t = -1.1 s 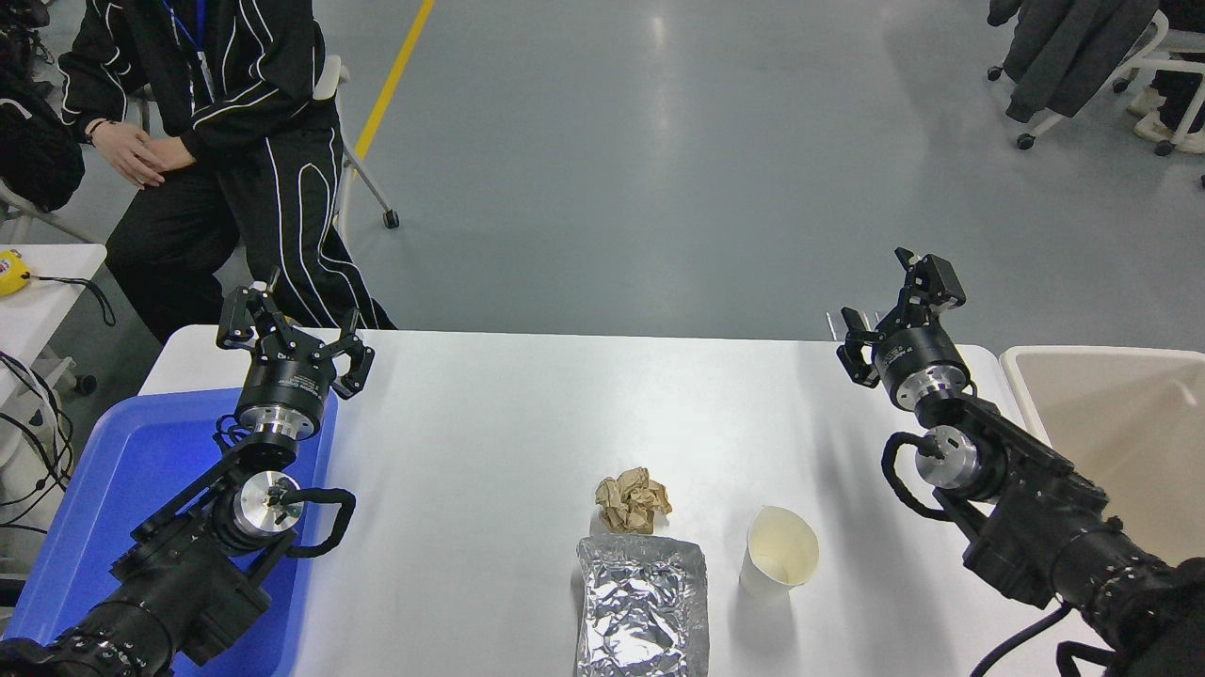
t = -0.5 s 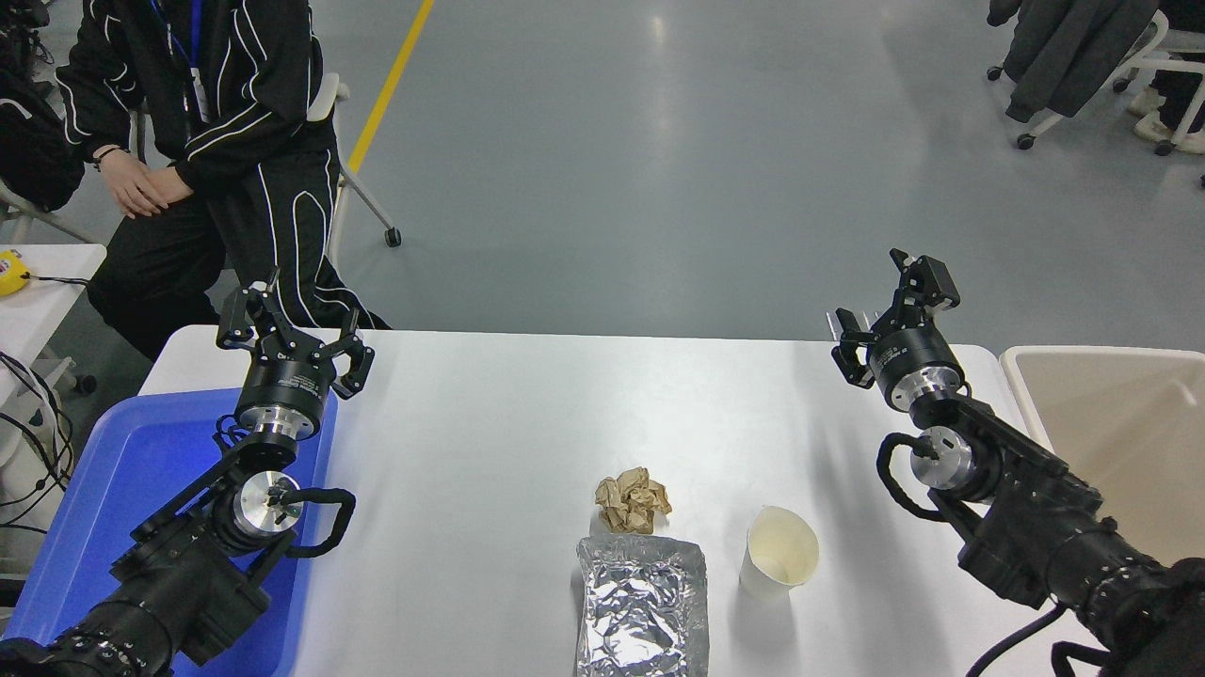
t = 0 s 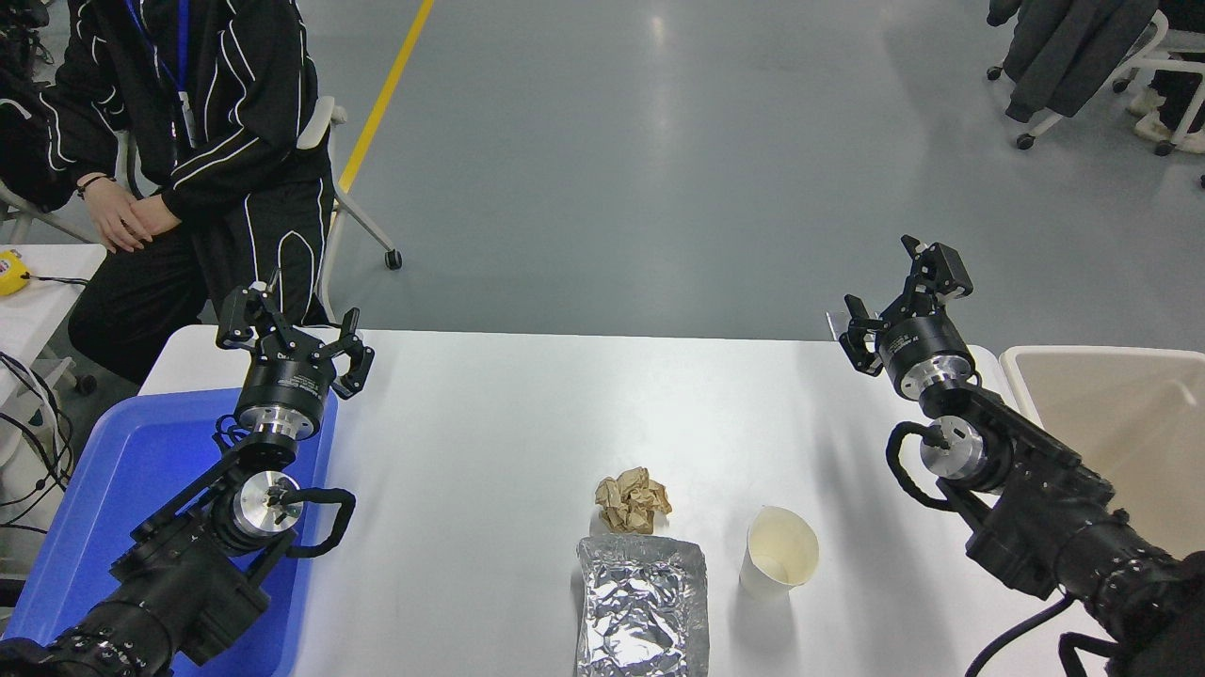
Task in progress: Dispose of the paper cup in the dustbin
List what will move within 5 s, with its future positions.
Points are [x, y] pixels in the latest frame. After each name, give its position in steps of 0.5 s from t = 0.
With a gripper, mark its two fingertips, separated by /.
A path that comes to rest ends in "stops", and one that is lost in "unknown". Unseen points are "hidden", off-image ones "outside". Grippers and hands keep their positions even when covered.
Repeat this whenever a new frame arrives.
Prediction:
white paper cup: [778, 555] [778, 555] [778, 555] [778, 555] [778, 555] [778, 555] [778, 555] [778, 554] [781, 553] [794, 540] [763, 362]
right gripper: [849, 297]/[906, 239] [855, 290]/[911, 230] [877, 258]/[913, 189] [808, 230]/[817, 207] [760, 365]/[758, 353] [761, 478]/[751, 467] [778, 535]/[764, 525] [789, 557]/[775, 545] [800, 542]/[789, 530] [810, 532]/[798, 521] [783, 361]/[771, 351]

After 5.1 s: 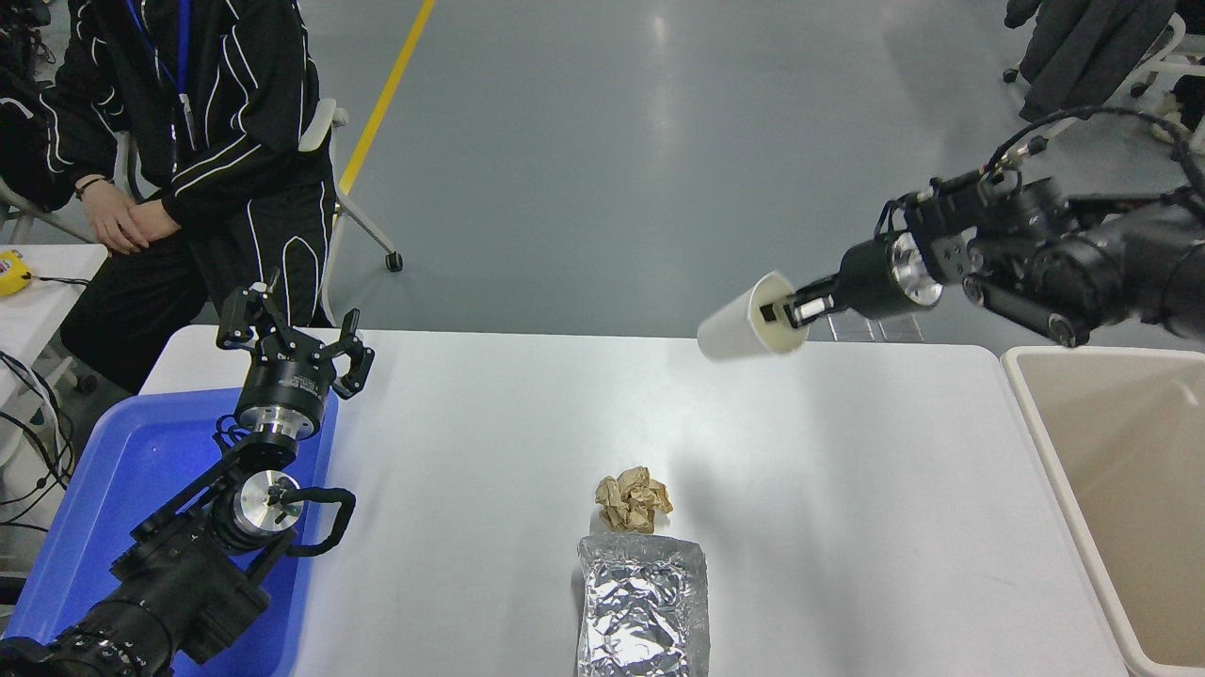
white paper cup: [755, 320] [822, 183] [1002, 143] hidden hidden hidden [1184, 480] hidden hidden hidden hidden
right gripper: [776, 320]/[764, 310] [844, 189]/[834, 179] [1021, 159]/[1014, 149] outside outside outside [1201, 489]/[1194, 478] outside outside [1069, 38]/[1141, 0] [941, 99]/[1009, 33]

